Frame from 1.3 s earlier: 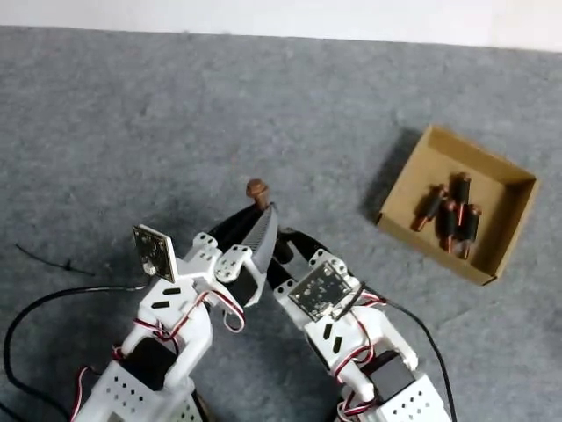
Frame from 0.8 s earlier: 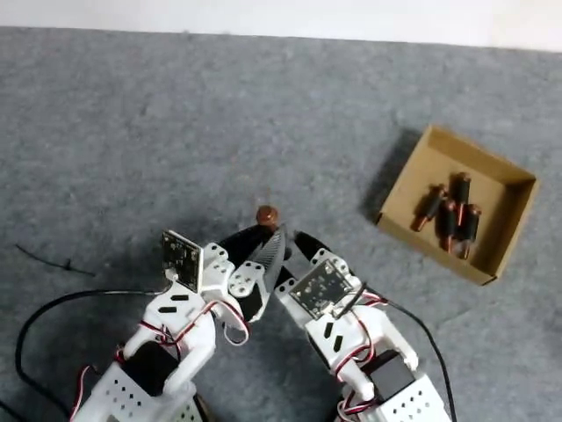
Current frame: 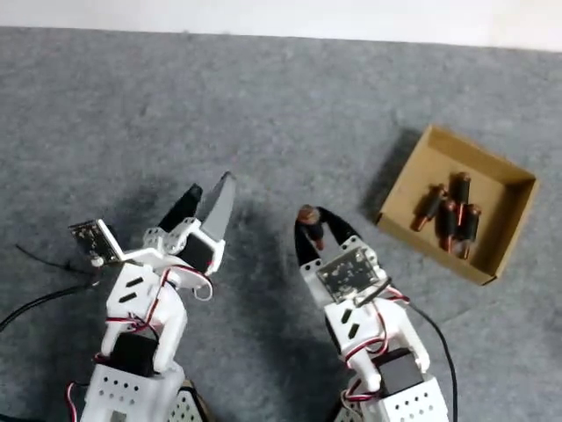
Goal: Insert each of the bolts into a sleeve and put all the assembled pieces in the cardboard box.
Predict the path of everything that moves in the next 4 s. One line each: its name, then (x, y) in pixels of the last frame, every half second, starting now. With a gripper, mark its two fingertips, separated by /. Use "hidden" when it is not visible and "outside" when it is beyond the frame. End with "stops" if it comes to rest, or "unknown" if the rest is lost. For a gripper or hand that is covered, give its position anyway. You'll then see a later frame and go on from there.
copper-colored bolt: (312, 228) (410, 201) (439, 174) (445, 199) (449, 215) hidden (450, 216) stops
black sleeve: (313, 229) (410, 201) (436, 178) hidden hidden hidden (451, 215) stops
assembled bolt and sleeve: (449, 224) (449, 224) hidden hidden hidden (465, 230) stops
assembled bolt and sleeve: (462, 196) (462, 196) hidden hidden hidden (485, 204) stops
assembled bolt and sleeve: (470, 229) (470, 229) hidden hidden hidden (488, 238) stops
left gripper: (197, 185)/(229, 172) (193, 186)/(198, 186) (188, 193)/(193, 195) (173, 197)/(179, 199) (156, 201)/(162, 204) (146, 223)/(152, 224) (150, 262)/(156, 263) (137, 279)/(143, 280) (137, 279)/(143, 280)
right gripper: (297, 219)/(316, 207) (394, 187)/(418, 190) (422, 173)/(443, 175) (432, 184)/(460, 190) (413, 199)/(450, 206) (374, 217)/(412, 227) (369, 240)/(391, 258) (363, 295)/(372, 298) (363, 295)/(372, 298)

